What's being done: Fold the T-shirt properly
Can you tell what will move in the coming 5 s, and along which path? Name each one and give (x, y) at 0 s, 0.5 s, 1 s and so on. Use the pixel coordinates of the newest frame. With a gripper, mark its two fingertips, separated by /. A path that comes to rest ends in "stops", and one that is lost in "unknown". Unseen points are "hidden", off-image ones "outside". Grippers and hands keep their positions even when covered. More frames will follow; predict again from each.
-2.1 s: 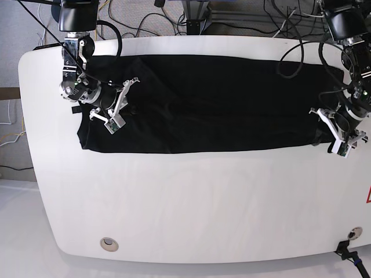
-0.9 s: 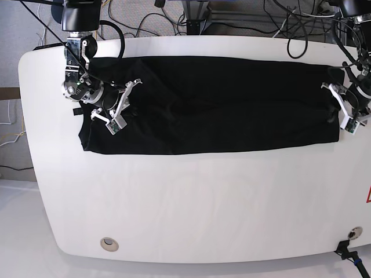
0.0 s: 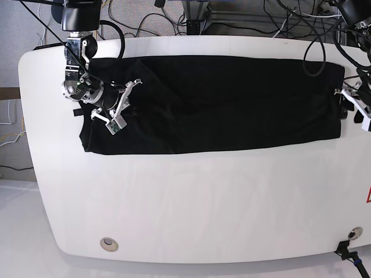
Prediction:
black T-shirt: (209, 104) (209, 104) (209, 104) (200, 104) (185, 106) (174, 107) (175, 106) (177, 106) (175, 105) stops
robot's left gripper: (354, 131)/(342, 127) (347, 101)/(334, 101) (337, 108)/(322, 107) (319, 110)/(318, 110) (275, 120)/(274, 119) (210, 123)/(203, 119) (215, 130)/(207, 121) (255, 129)/(246, 122) (189, 97)/(185, 93) (232, 137)/(227, 133) (232, 124)/(228, 121)
robot's right gripper: (138, 112)/(138, 113) (138, 112)/(138, 112) (138, 112)/(138, 112) (138, 112)/(138, 113) (139, 112)/(139, 113) (145, 111)/(144, 111) (148, 111)/(147, 111) (149, 110)/(149, 111) (149, 110)/(149, 111) (149, 110)/(149, 110) (140, 110)/(133, 114)

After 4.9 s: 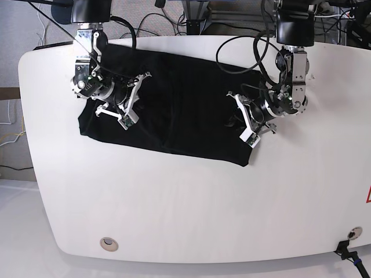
black T-shirt: (173, 104) (175, 100) (179, 99) (180, 100) (183, 101) (191, 103) (208, 105) (221, 107) (225, 107) (231, 107) (232, 107)
robot's left gripper: (233, 126)/(229, 123) (240, 117)/(236, 114) (250, 117)/(247, 114) (251, 117)/(247, 114) (251, 117)/(247, 114) (250, 118)/(247, 115) (250, 118)/(246, 115) (250, 118)/(246, 115) (254, 120)/(250, 117) (257, 120)/(253, 117) (254, 129)/(250, 125)
robot's right gripper: (145, 108)/(144, 108) (81, 122)/(59, 122) (87, 104)/(70, 99) (106, 104)/(90, 100) (126, 104)/(116, 102) (158, 121)/(156, 122) (214, 127)/(212, 128) (233, 119)/(219, 131) (196, 156)/(173, 175) (167, 112)/(154, 123) (221, 108)/(209, 121)

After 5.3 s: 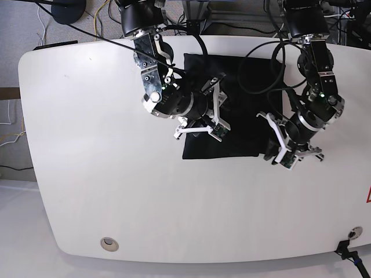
black T-shirt: (232, 107) (232, 107) (230, 108) (225, 115) (221, 123) (215, 125) (206, 127) stops
robot's left gripper: (274, 163)/(269, 160) (281, 147)/(276, 144) (248, 99)/(248, 99) (244, 124)/(244, 124) (256, 142)/(256, 142) (246, 118)/(246, 117) (240, 126)/(240, 126) (263, 146)/(262, 146) (268, 83)/(268, 83) (266, 21)/(266, 20) (270, 2)/(270, 2)
robot's right gripper: (228, 113)/(216, 126) (218, 144)/(206, 156) (222, 153)/(222, 154) (183, 127)/(183, 127) (174, 157)/(173, 157) (191, 138)/(191, 138) (175, 129)/(175, 129) (141, 160)/(140, 161) (136, 86)/(136, 86) (129, 19)/(128, 19) outside

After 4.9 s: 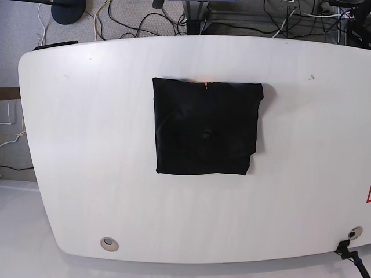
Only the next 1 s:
robot's left gripper: (269, 7)/(269, 6) (263, 2)/(262, 2) (259, 13)/(259, 13)
robot's right gripper: outside outside (144, 7)/(144, 7)

